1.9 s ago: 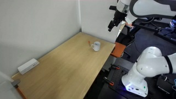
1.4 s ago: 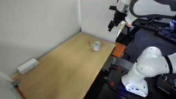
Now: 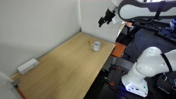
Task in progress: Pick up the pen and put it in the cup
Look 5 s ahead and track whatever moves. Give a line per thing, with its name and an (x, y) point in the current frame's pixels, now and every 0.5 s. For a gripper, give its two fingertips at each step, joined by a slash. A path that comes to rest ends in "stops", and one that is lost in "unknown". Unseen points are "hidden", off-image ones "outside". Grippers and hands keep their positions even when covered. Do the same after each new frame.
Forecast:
gripper: (107, 24)/(100, 26) (102, 24)/(94, 24) (98, 24)/(90, 23) (96, 26)/(89, 25) (95, 28)/(89, 27) (95, 28)/(89, 27) (94, 31)/(87, 30) (92, 33)/(86, 31) (92, 34)/(86, 33) (92, 36)/(87, 34) (92, 38)/(87, 37)

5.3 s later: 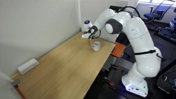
orange-capped pen: (89, 43) (89, 43) (89, 43) (89, 43) (89, 43) (87, 43) (85, 40) (84, 37) hidden hidden hidden
gripper: (91, 39)/(86, 38) (91, 41)/(86, 40) (91, 42)/(86, 41) (91, 42)/(86, 41) (89, 42)/(87, 42) (88, 42)/(88, 42) (86, 39)/(85, 39) (85, 34)/(85, 34) (87, 30)/(86, 30) (88, 28)/(87, 27) (93, 26)/(92, 26)

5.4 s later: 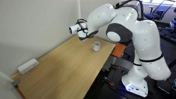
gripper: (95, 27)/(94, 26) (97, 28)/(96, 28) (96, 29)/(96, 29) (96, 30)/(95, 30) (96, 32)/(95, 32) (98, 34)/(97, 34) (99, 36)/(98, 35) (99, 38)/(98, 37) (99, 39)/(97, 38) (101, 38)/(96, 36) (102, 35)/(97, 33)

